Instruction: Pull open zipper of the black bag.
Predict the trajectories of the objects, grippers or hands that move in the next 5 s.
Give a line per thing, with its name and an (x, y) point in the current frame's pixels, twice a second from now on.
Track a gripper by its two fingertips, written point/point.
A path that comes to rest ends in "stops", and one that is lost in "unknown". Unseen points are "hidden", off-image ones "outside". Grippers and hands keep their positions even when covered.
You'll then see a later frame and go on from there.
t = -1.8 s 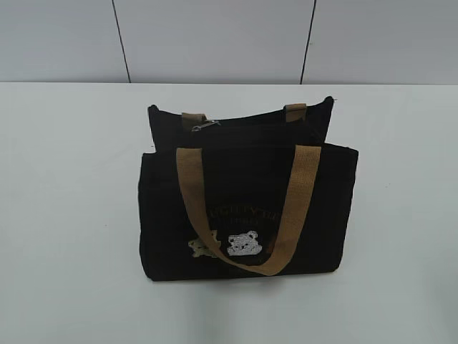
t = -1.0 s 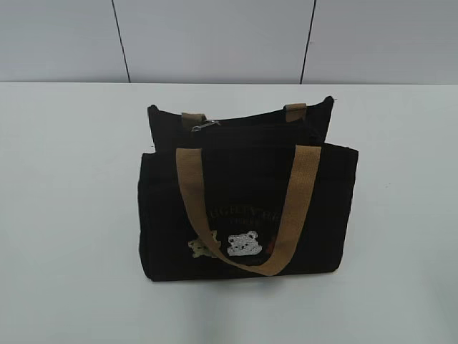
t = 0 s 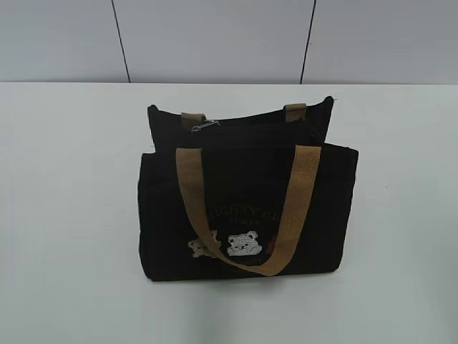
robot's left gripper: outside outside outside (72, 93)/(88, 119) (131, 100)/(135, 125) (151, 90)/(153, 112) (159, 104)/(160, 124) (159, 115)/(159, 118) stops
robot's right gripper: outside outside outside (369, 4)/outside (268, 11)/outside (214, 67)/(217, 50) (206, 70)/(210, 53) (192, 96)/(193, 78) (194, 106)/(190, 83) (193, 111)/(191, 98) (192, 129)/(190, 117)

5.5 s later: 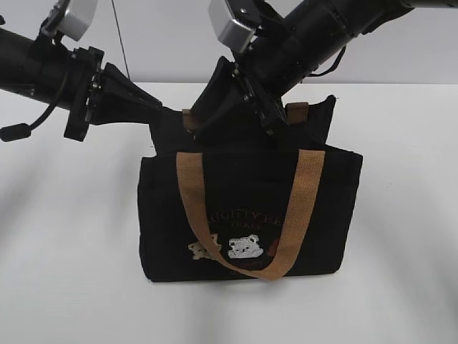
black tote bag with brown straps: (247, 194) (247, 194) (249, 195) (251, 193) (257, 188) (261, 186) (259, 189) stops
robot's left gripper: (160, 110)/(160, 113) (160, 110)/(160, 113) (161, 110)/(161, 113) (159, 115)/(159, 118) (159, 114)/(159, 117) (159, 115)/(159, 117) (159, 115)/(159, 118) (117, 49)/(129, 70) outside outside outside
robot's right gripper: (201, 139)/(196, 118) (201, 137)/(198, 127) (210, 133)/(210, 129) (232, 128)/(231, 125) (300, 108)/(299, 105) (342, 114)/(341, 111) (346, 113)/(346, 111) (352, 71)/(356, 56) (438, 39)/outside outside outside

